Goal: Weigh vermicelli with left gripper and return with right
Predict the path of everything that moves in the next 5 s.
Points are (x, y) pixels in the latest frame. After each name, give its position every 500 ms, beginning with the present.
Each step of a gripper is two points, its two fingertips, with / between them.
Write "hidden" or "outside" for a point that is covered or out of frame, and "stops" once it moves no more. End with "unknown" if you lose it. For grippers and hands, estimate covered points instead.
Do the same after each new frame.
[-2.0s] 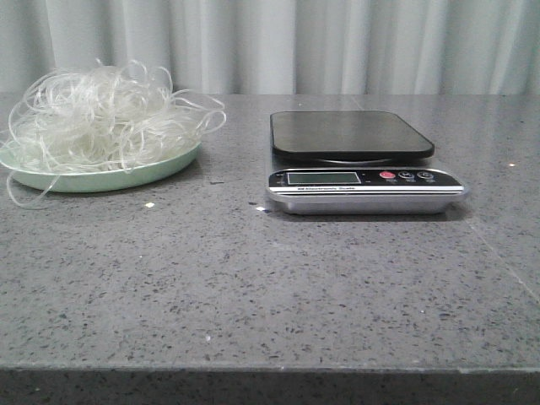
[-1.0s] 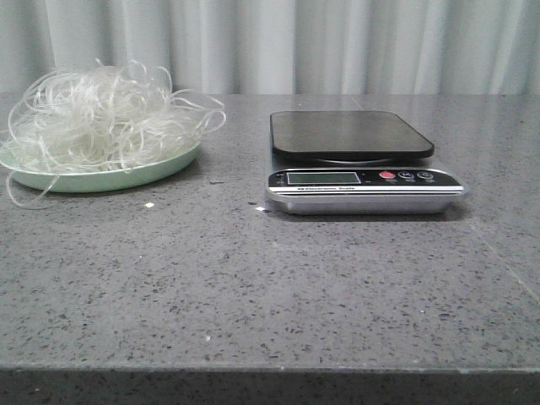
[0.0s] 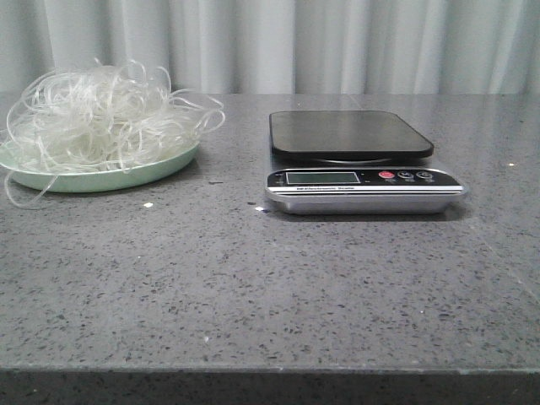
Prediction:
white vermicelli bundle: (107, 122) (107, 122) (107, 122) (108, 125) (110, 126) (100, 104) hidden (353, 27) (350, 80) (347, 93) (344, 93)
left gripper: outside outside (66, 61)/(7, 49) (97, 116)/(51, 104) (95, 134)/(79, 127) (89, 93)/(79, 88) outside outside (332, 78)/(321, 76) outside outside

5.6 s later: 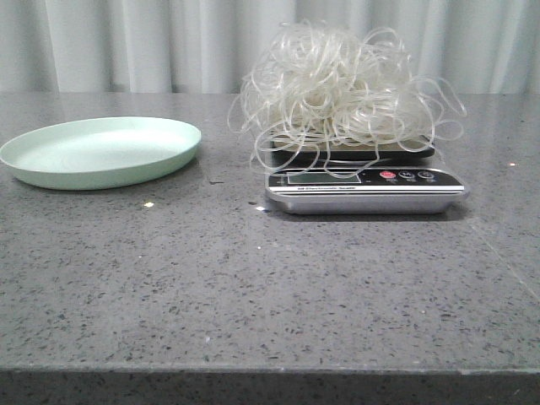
white vermicelli bundle: (341, 92) (341, 92) (341, 92) (341, 92) (341, 92) (341, 92) (340, 95) (339, 101) (340, 98) (330, 37) (247, 33)
right gripper: outside outside outside outside outside outside outside (297, 96)/(371, 94) (310, 83)/(344, 85) outside outside

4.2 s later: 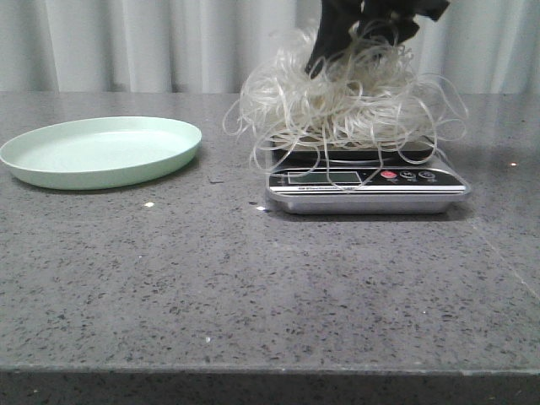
white vermicelli bundle: (341, 95) (320, 1) (198, 54) (100, 101) (103, 119) stops
right gripper: (310, 77)/(341, 78) outside outside (74, 66)/(104, 71) (80, 81)/(116, 85) (90, 32)/(147, 41) outside outside outside outside outside

